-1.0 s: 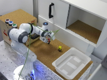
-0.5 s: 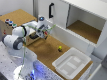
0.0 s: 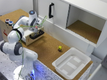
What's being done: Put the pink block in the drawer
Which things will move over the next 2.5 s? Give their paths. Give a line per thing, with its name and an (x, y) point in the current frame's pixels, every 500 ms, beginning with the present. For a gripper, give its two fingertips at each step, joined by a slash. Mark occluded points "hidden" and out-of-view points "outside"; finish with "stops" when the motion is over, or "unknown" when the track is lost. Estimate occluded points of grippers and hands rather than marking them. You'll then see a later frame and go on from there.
pink block: (36, 28) (33, 28) (30, 29) hidden hidden hidden
gripper: (38, 26)/(35, 26) (33, 26)/(31, 26) (31, 26)/(29, 27) (32, 29)/(29, 29) (30, 29)/(28, 30) (30, 28)/(27, 29)

